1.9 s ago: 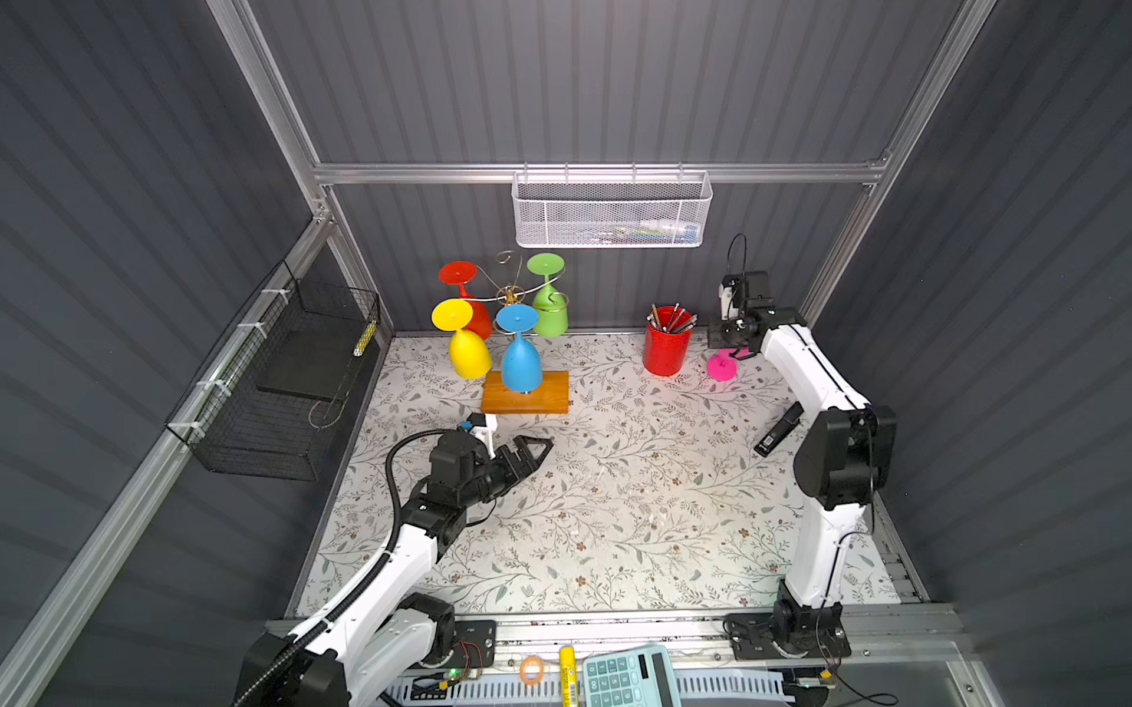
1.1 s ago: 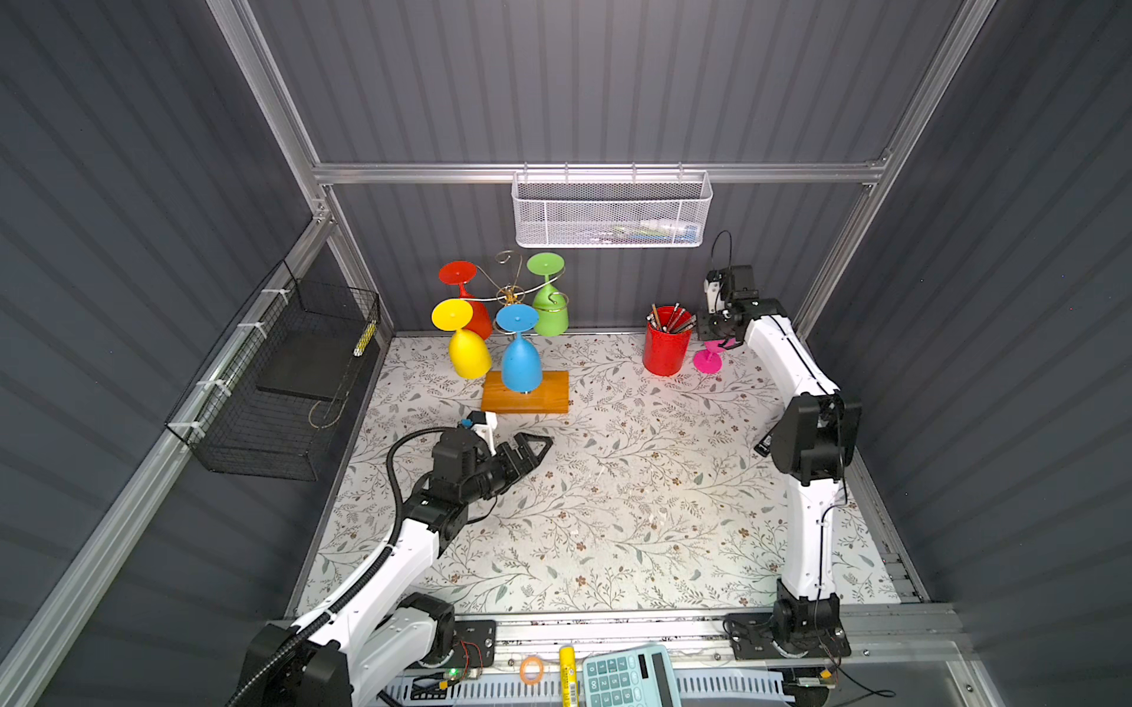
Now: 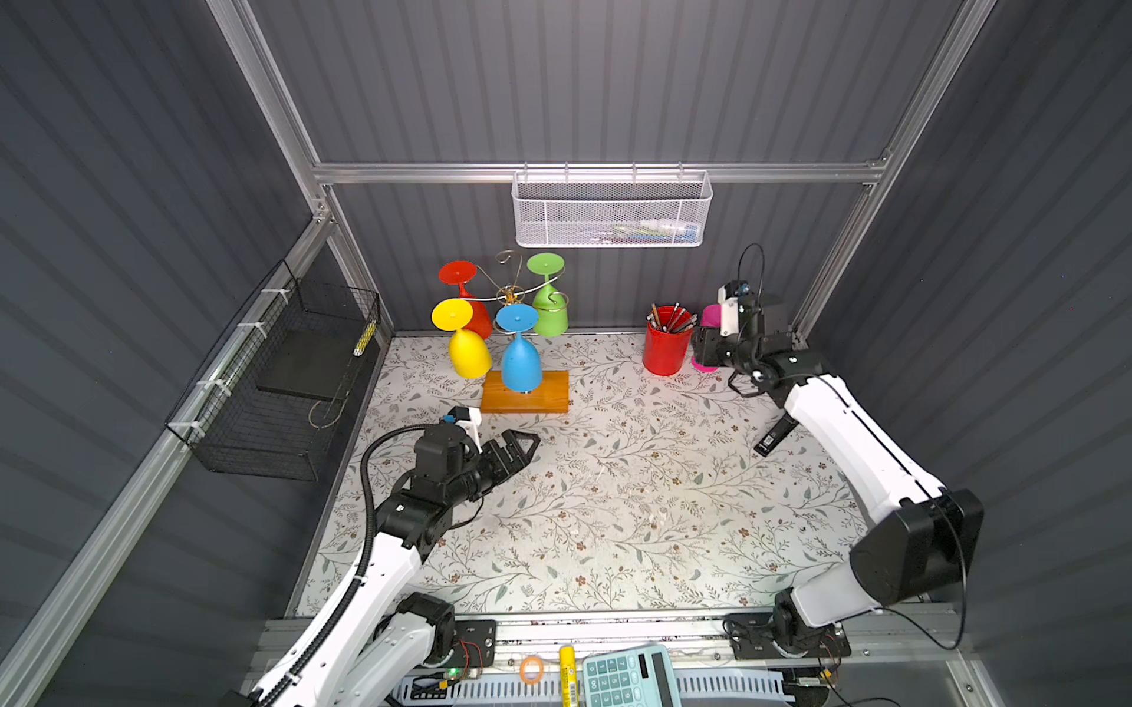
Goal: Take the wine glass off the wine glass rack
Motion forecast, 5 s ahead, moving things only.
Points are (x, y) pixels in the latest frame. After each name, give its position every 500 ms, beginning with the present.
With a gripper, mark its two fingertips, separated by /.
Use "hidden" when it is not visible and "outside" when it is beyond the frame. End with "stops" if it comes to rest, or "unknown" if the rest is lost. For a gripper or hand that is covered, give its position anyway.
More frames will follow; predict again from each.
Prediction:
robot's left gripper: (509, 457)/(537, 437) (488, 404)/(515, 378) (453, 371)/(464, 342) (452, 350)/(457, 323) (454, 335)/(457, 315) (453, 328)/(454, 318) (450, 317)/(451, 313) (450, 313)/(450, 312) (449, 324)/(452, 308) (449, 327)/(453, 308) (453, 314)/(454, 308)
robot's right gripper: (691, 338)/(717, 339) (636, 396)/(660, 390) (625, 417)/(646, 406) (617, 427)/(636, 413) stops

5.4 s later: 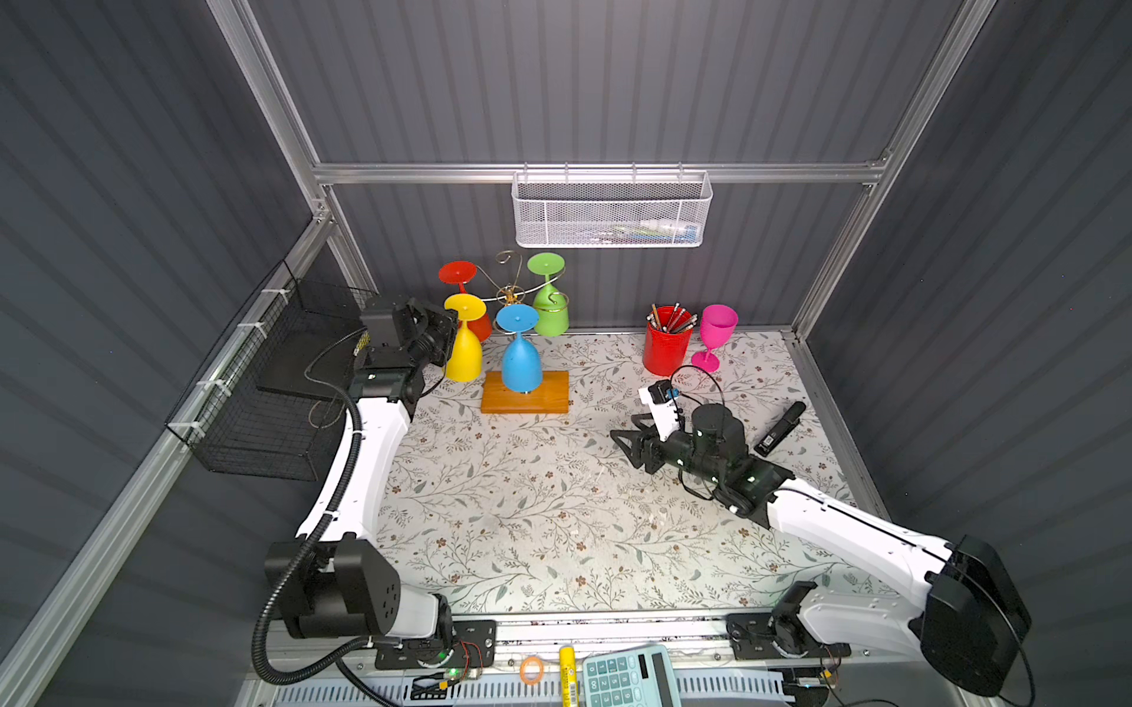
yellow wine glass: (463, 343) (462, 338) (455, 341) (452, 331) (461, 324) (470, 326) (471, 340) (472, 366) (490, 390) (543, 426) (602, 439)
robot's left gripper: (453, 311)/(453, 310) (450, 307)/(450, 306) (442, 311)/(442, 311) (441, 301)/(441, 301) (453, 292)/(453, 292) (460, 296)/(460, 296) (459, 315)/(459, 314) (459, 347)/(459, 347) (482, 379)/(482, 379) (539, 420)/(540, 420) (621, 454)/(621, 454)
robot's right gripper: (611, 434)/(631, 419) (610, 434)/(630, 420) (610, 434)/(630, 420) (610, 435)/(630, 420) (610, 435)/(630, 420) (610, 435)/(630, 420) (609, 436)/(629, 422) (609, 428)/(631, 415) (621, 421)/(648, 417) (654, 404)/(686, 411) (708, 411)/(734, 432)

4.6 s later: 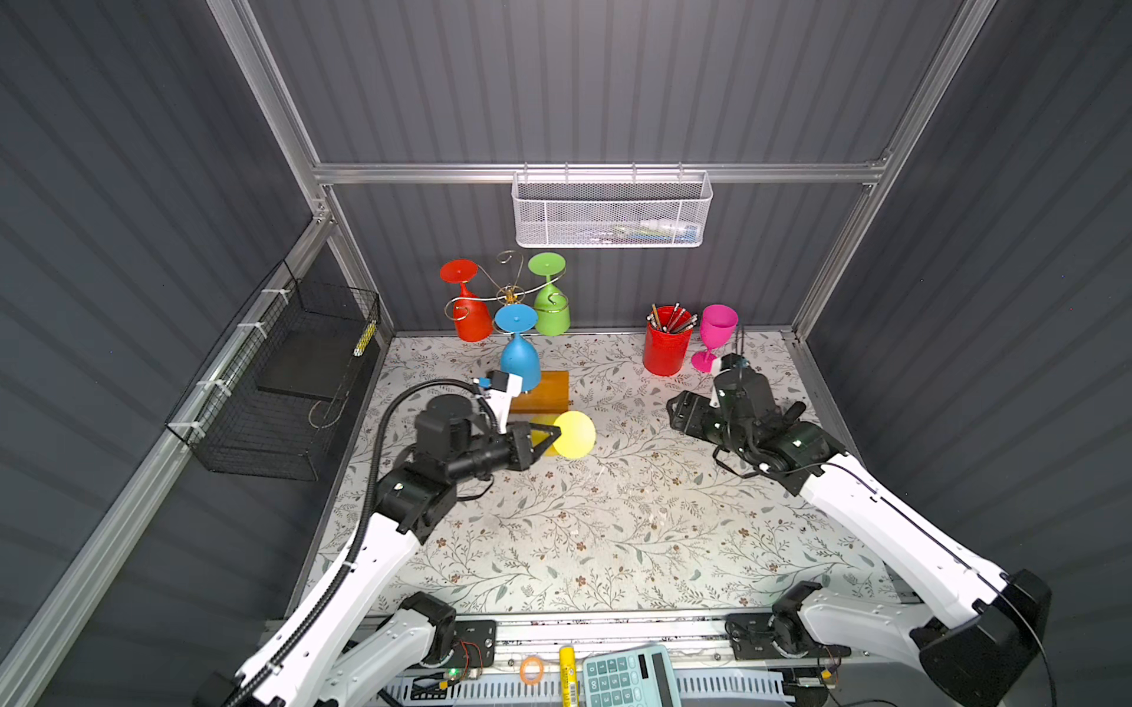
yellow wine glass: (557, 435) (614, 440) (631, 419) (649, 414) (667, 408) (662, 415) (676, 412) (682, 403) (689, 399) stops
robot's left gripper: (560, 431)/(560, 431) (634, 457)/(634, 457) (659, 453)/(660, 453) (679, 457)/(680, 457) (692, 458)/(692, 458) (689, 457)/(695, 464) (664, 434)/(695, 463) (633, 401)/(669, 419) (663, 386)/(695, 396) (676, 386)/(697, 390) (691, 388)/(691, 388)
robot's right gripper: (669, 403)/(700, 414) (711, 413)/(736, 436) (711, 427)/(729, 453) (699, 430)/(714, 455) (699, 445)/(707, 459) (703, 449)/(705, 451) (714, 445)/(715, 446) (723, 436)/(723, 437) (732, 420)/(733, 421) stops

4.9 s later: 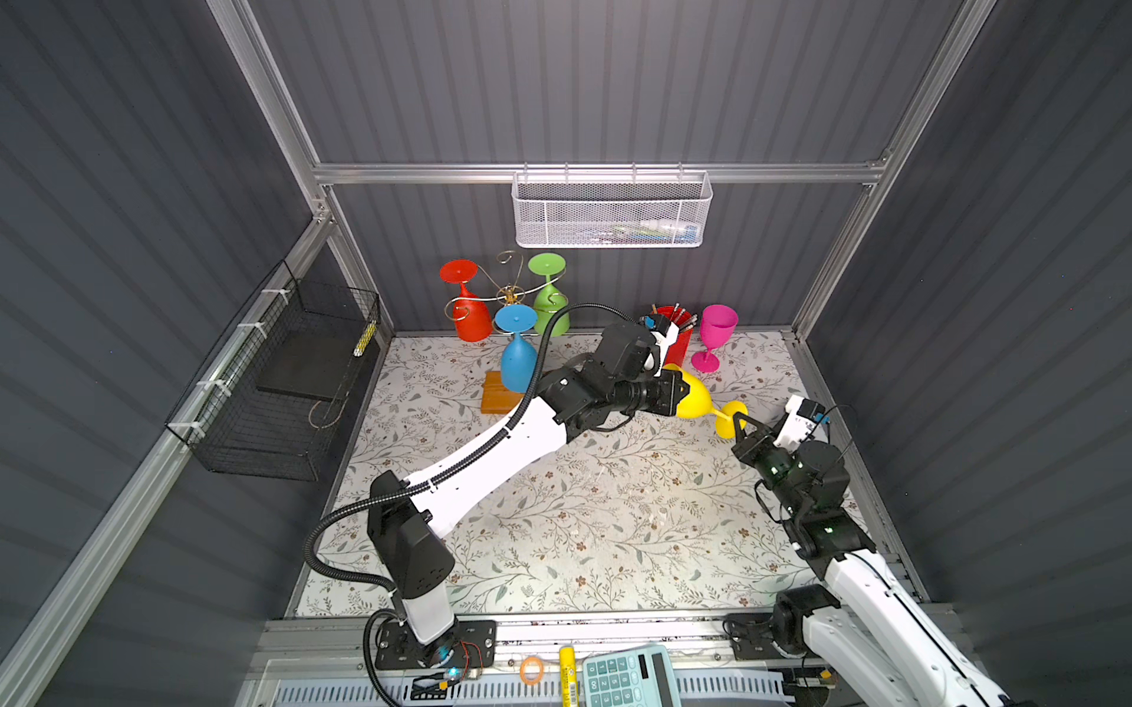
yellow wine glass: (697, 399) (685, 394) (662, 387) (629, 374) (624, 371) (614, 362) (615, 359) stops
robot's left gripper: (686, 388)/(688, 388) (689, 387)/(689, 387) (671, 382)/(671, 382) (645, 374)/(645, 374) (641, 380)/(641, 381) (630, 372)/(630, 372) (631, 368)/(632, 368) (629, 365)/(631, 367) (627, 353)/(636, 364) (623, 335)/(640, 355) (617, 320)/(647, 345)
robot's right gripper: (737, 415)/(738, 415) (734, 408)/(748, 415) (742, 399)/(769, 415) (738, 400)/(766, 417) (730, 403)/(758, 420) (722, 405)/(750, 421) (715, 406)/(744, 421) (713, 406)/(742, 420) (710, 405)/(739, 419) (707, 403)/(738, 416) (712, 396)/(744, 409)

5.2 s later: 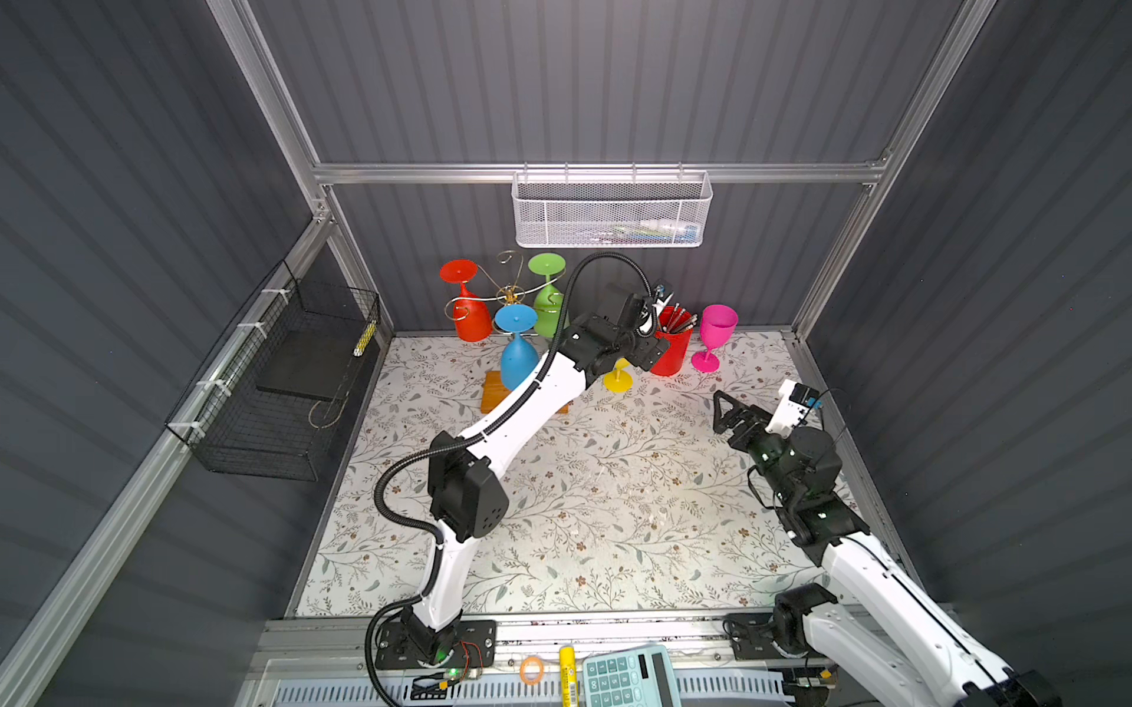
robot's left gripper: (626, 312)/(660, 340) (620, 294)/(665, 322) (499, 281)/(550, 283) (445, 327)/(483, 311) (446, 342)/(486, 330) (443, 351)/(485, 343) (443, 350)/(484, 343) (443, 351)/(484, 344) (442, 350)/(484, 343) (442, 350)/(484, 343) (429, 350)/(473, 341)
robot's right gripper: (717, 393)/(749, 407) (709, 381)/(739, 395) (627, 358)/(656, 366) (584, 346)/(600, 360) (541, 324)/(548, 342) (523, 321)/(529, 337) (525, 319)/(528, 329) (525, 319)/(525, 321) (524, 312)/(524, 314) (526, 315)/(526, 316) (516, 318)/(517, 320)

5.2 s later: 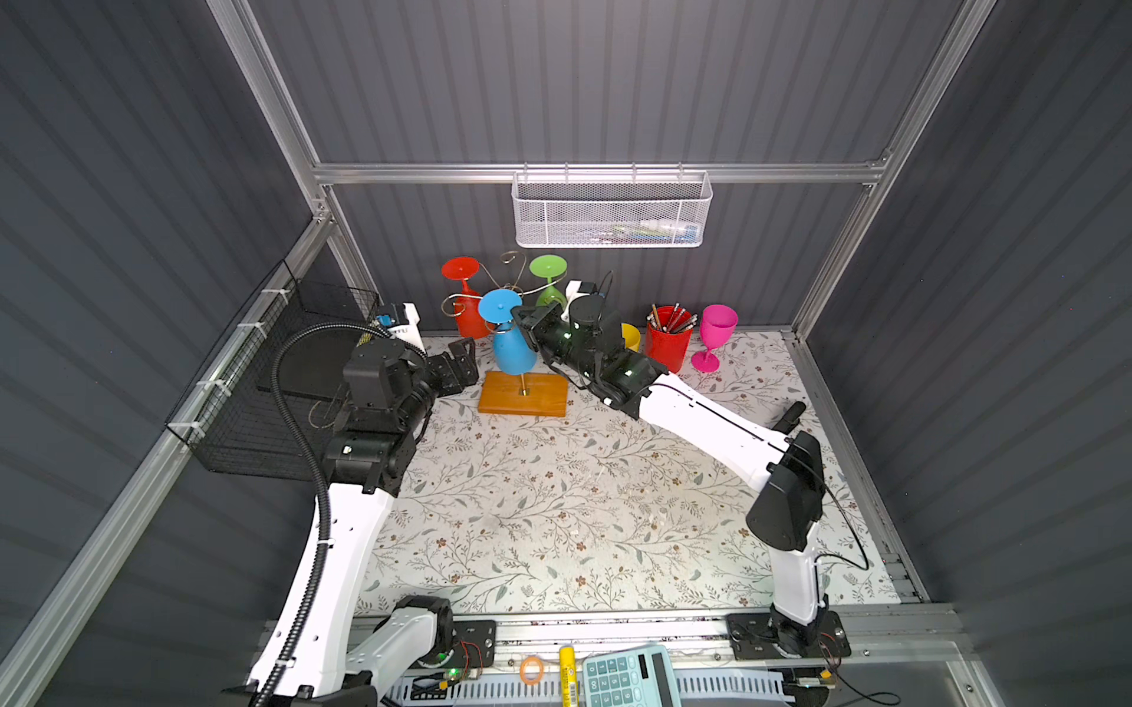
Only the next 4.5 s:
blue wine glass: (509, 334) (506, 345) (504, 350) (495, 343) (493, 343) (497, 344) (508, 343) (518, 335) (525, 331) (541, 344)
robot's right gripper: (511, 311)/(512, 312) (507, 322)/(508, 323) (507, 328)/(508, 330) (499, 319)/(499, 320) (492, 323)/(493, 324) (501, 315)/(502, 317) (518, 314)/(519, 316) (524, 313)/(524, 315) (533, 295)/(533, 297) (545, 321)/(545, 323)

